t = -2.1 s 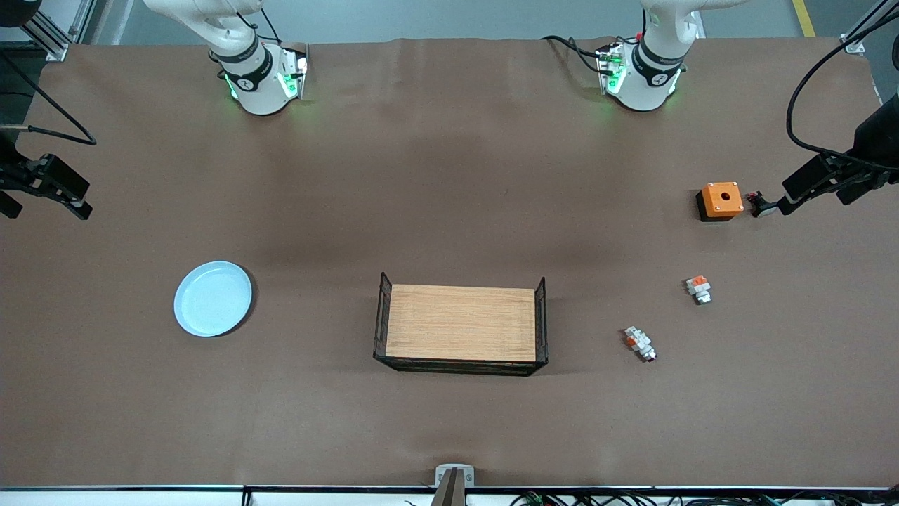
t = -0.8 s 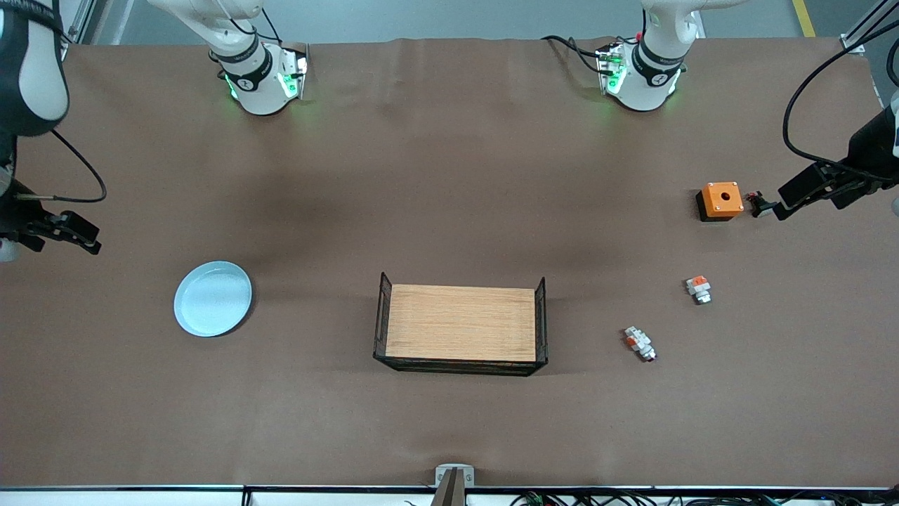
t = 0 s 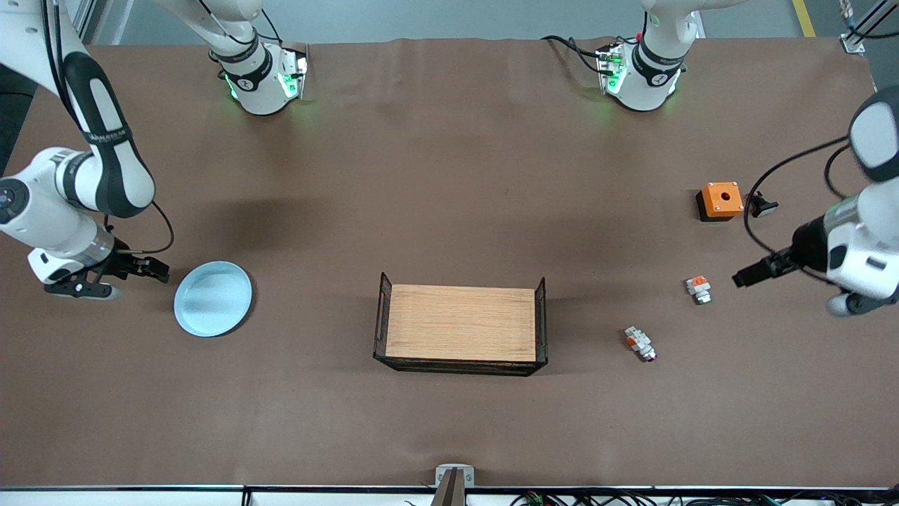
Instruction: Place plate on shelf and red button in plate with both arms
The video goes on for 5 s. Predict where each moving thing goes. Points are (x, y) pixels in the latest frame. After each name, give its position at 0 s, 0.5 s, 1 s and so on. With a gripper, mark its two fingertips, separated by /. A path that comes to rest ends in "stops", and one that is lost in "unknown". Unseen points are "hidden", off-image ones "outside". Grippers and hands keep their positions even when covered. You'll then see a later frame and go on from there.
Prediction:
light blue plate: (214, 298) (214, 298) (213, 298) (209, 299) (204, 298) (194, 288) (199, 263) (242, 224) (318, 201) (397, 221) (430, 261)
red button with white body: (639, 343) (639, 343) (639, 343) (639, 343) (639, 343) (639, 343) (638, 344) (636, 347) (638, 344) (655, 336) (674, 325)
robot's left gripper: (739, 280)/(779, 263) (695, 340)/(726, 319) (661, 361)/(688, 338) (645, 371)/(670, 348) (638, 374)/(662, 352) (625, 363)/(648, 342) (621, 359)/(643, 339) (623, 357)/(639, 343) (625, 350)/(635, 343) (644, 337)/(655, 329) (664, 330)/(674, 318)
robot's right gripper: (124, 275)/(162, 278) (144, 295)/(180, 297) (159, 301)/(185, 302) (174, 301)/(179, 301) (170, 296)/(173, 297) (147, 295)/(151, 295) (134, 260)/(137, 260) (160, 219)/(163, 219) (286, 160)/(289, 162) (380, 178)/(382, 181) (420, 217)/(420, 220)

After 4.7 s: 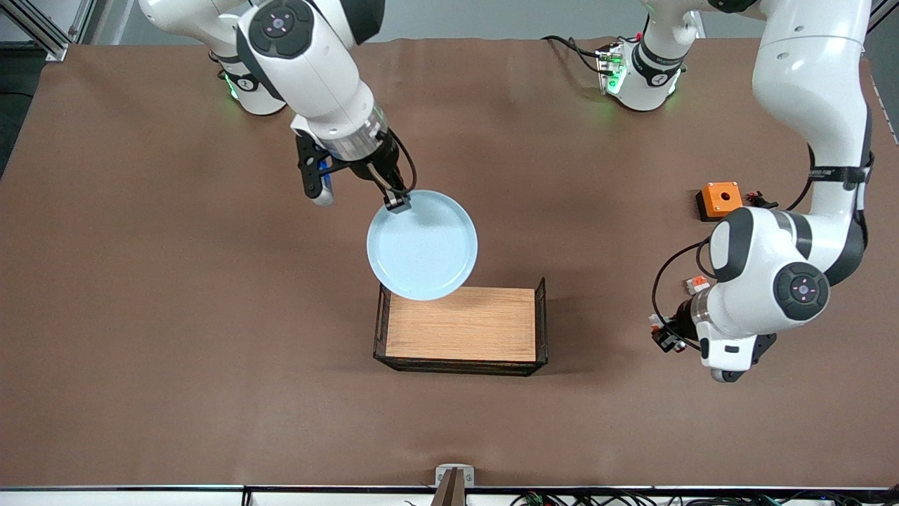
light blue plate: (421, 245) (437, 277) (447, 297) (453, 308) stops
red button with white body: (667, 332) (680, 318) (667, 315) (636, 321) (592, 318) (554, 313) (521, 312) (493, 313) (477, 313) (472, 317) (467, 318)
robot's left gripper: (656, 336)/(667, 326) (674, 323)/(683, 310) (675, 323)/(680, 307) (638, 332)/(639, 314) (588, 332)/(585, 313) (556, 327)/(551, 309) (522, 326)/(517, 310) (489, 325)/(485, 310) (470, 323)/(467, 309) (467, 328)/(465, 315) (461, 328)/(459, 316)
robot's right gripper: (405, 199)/(406, 202) (432, 228)/(432, 232) (450, 261)/(450, 265) (453, 268)/(453, 271) (452, 271)/(452, 275) (443, 268)/(443, 291) (431, 246)/(433, 287) (348, 194)/(366, 238) (218, 178)/(255, 212) (108, 187)/(152, 205) (38, 207)/(92, 216)

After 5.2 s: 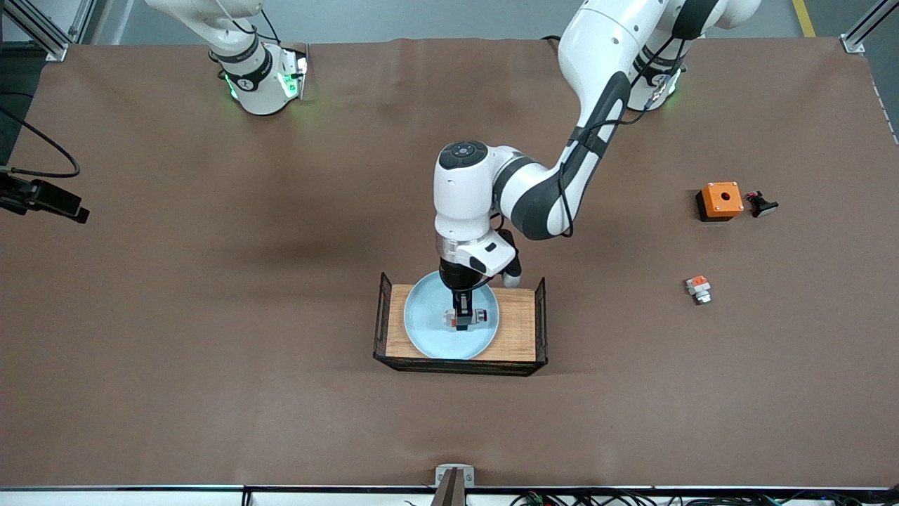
robot's left gripper: (461, 329)/(459, 315) (462, 334)/(459, 310) (461, 330)/(458, 296) (464, 302)/(466, 264) (550, 291)/(555, 245) (680, 270)/(694, 220) (748, 257)/(778, 215) (786, 219)/(837, 199) (771, 222)/(823, 210) (776, 206)/(830, 196) (775, 164)/(829, 159)
robot's right gripper: (29, 209)/(84, 217) (26, 213)/(82, 221) (56, 219)/(113, 224) (72, 223)/(130, 226) (63, 200)/(121, 206) (66, 187)/(123, 192) (59, 192)/(117, 198) (57, 193)/(115, 198) (49, 199)/(107, 205) stops

